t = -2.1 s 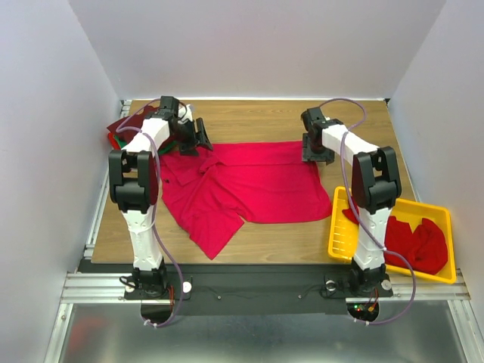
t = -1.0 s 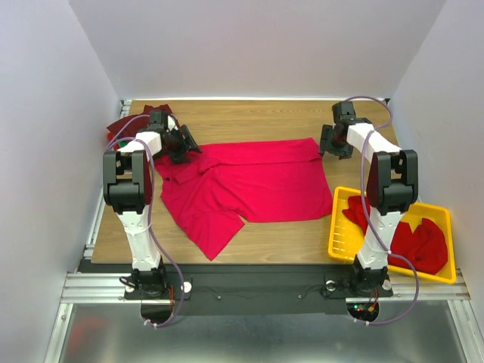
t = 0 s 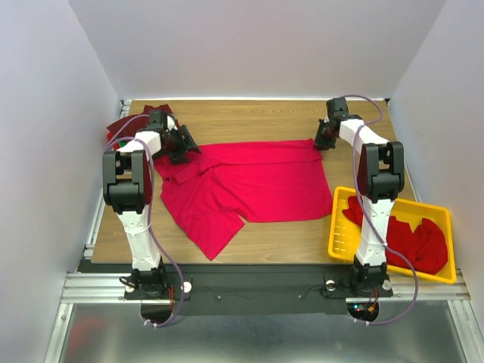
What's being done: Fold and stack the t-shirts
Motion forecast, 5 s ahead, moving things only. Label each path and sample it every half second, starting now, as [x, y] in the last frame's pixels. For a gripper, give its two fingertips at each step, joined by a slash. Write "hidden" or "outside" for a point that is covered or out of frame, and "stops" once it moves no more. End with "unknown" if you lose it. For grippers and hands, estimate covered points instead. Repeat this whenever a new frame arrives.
robot's left gripper: [187, 161]/[200, 152] [187, 162]/[200, 152] [185, 161]/[198, 152] [185, 162]/[198, 152] [185, 162]/[198, 152] [185, 162]/[198, 152] [185, 162]/[198, 152] [185, 162]/[198, 153] [185, 162]/[197, 152] [185, 161]/[198, 152] [204, 150]/[217, 143]
robot's right gripper: [315, 148]/[316, 149] [333, 141]/[336, 143] [336, 134]/[347, 139] [314, 131]/[324, 137] [308, 136]/[317, 141] [310, 140]/[311, 140] [326, 118]/[330, 120] [327, 118]/[338, 123] [307, 135]/[317, 140] [287, 146]/[297, 149] [305, 144]/[315, 148]

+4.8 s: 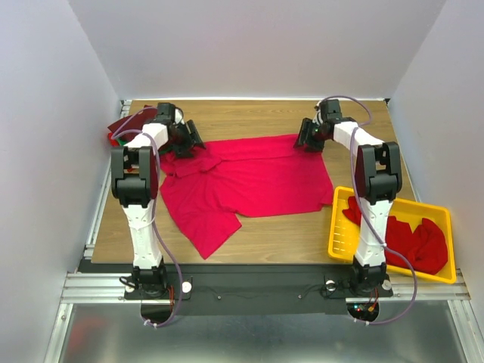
bright pink t-shirt: [239, 183] [257, 173] [261, 165] stops
robot's left gripper: [193, 157]/[206, 148] [210, 145]/[223, 137] [212, 135]/[227, 129] [226, 142]/[242, 144] [220, 150]/[235, 152] [229, 149]/[230, 150] [227, 147]/[227, 147] [229, 155]/[238, 148] [223, 154]/[235, 146] [238, 140]/[253, 136] [235, 146]/[250, 143]
robot's right gripper: [296, 146]/[306, 150] [312, 136]/[322, 140] [312, 130]/[325, 135] [315, 133]/[329, 138] [316, 142]/[331, 148] [315, 147]/[330, 153] [315, 147]/[330, 153] [313, 149]/[327, 155] [313, 149]/[327, 155] [311, 151]/[325, 157] [310, 157]/[325, 162]

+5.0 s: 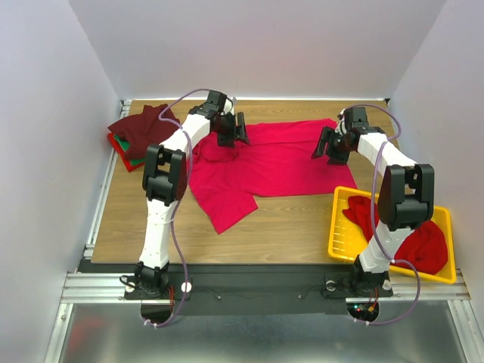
robot's left gripper: [235, 146]/[250, 143] [226, 151]/[242, 150] [225, 149]/[239, 151] [230, 130]/[239, 131] [234, 145]/[242, 147] [233, 149]/[241, 151] [234, 155]/[239, 157] [233, 154]/[238, 156] [233, 152]/[237, 153] [237, 154]/[237, 154] [242, 156]/[242, 156]

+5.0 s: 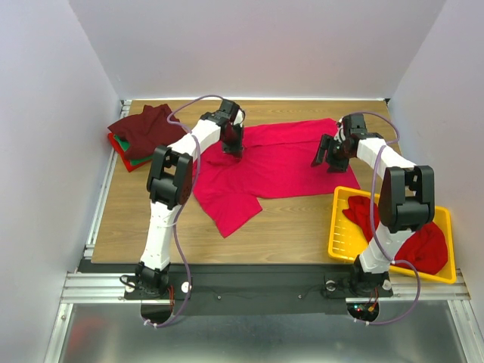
robot's left gripper: [242, 156]/[242, 156] [247, 158]/[247, 158] [244, 161]/[254, 159] [224, 146]/[240, 143] [209, 159]/[224, 155] [209, 164]/[225, 160] [215, 160]/[230, 155] [225, 159]/[238, 154] [223, 168]/[236, 162] [220, 158]/[233, 150] [213, 148]/[227, 140]
robot's right gripper: [310, 165]/[325, 171] [310, 164]/[325, 170] [310, 164]/[325, 170] [310, 164]/[325, 170] [310, 164]/[325, 170] [310, 165]/[325, 170] [311, 165]/[325, 170] [311, 165]/[325, 170] [311, 165]/[325, 171] [311, 165]/[326, 171] [313, 140]/[329, 145]

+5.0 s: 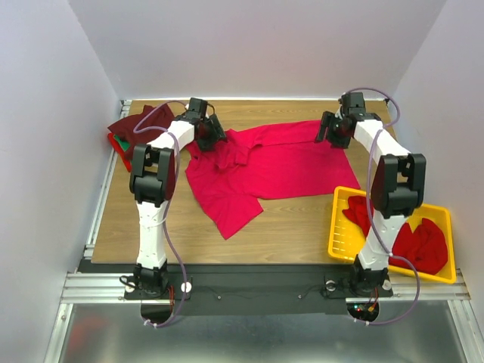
bright pink t-shirt: [265, 167] [263, 166] [262, 161] [265, 159] [269, 157] [271, 157] stops
robot's left gripper: [213, 148]/[227, 140] [209, 145]/[222, 137] [211, 136]/[225, 127] [211, 132]/[224, 123] [213, 114]/[229, 107] [200, 181]/[219, 177] [210, 212]/[229, 209] [218, 211]/[235, 209] [225, 212]/[225, 212] [231, 198]/[231, 198] [228, 189]/[228, 189]
robot's right gripper: [313, 140]/[329, 145] [312, 134]/[327, 138] [317, 132]/[333, 137] [330, 132]/[345, 138] [324, 112]/[341, 119] [328, 115]/[346, 122] [326, 148]/[344, 156] [327, 154]/[345, 162] [329, 157]/[347, 166] [353, 167]/[371, 180] [356, 176]/[371, 190]

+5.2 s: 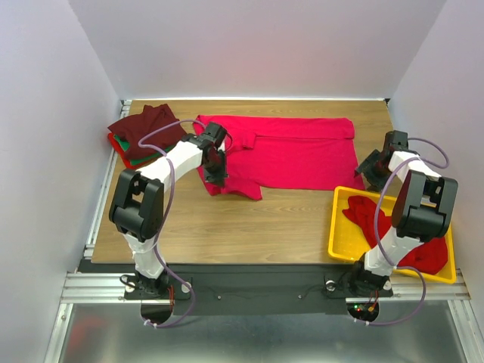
bright pink t-shirt: [272, 154] [273, 152] [274, 147] [274, 142] stops
robot's left gripper: [224, 186]/[224, 186] [219, 169]/[219, 169] [219, 141]/[219, 141] [217, 123]/[217, 123] [209, 122]/[209, 122] [211, 124]/[211, 124] [200, 117]/[218, 105] [201, 144]/[221, 137] [193, 157]/[214, 150] [192, 158]/[212, 151] [192, 160]/[209, 154]
robot's right gripper: [356, 177]/[368, 188] [362, 181]/[362, 181] [364, 161]/[364, 161] [358, 145]/[358, 145] [353, 139]/[353, 139] [354, 130]/[354, 131] [348, 119]/[360, 127] [335, 145]/[348, 152] [343, 146]/[357, 153] [347, 149]/[358, 156] [351, 155]/[353, 157]

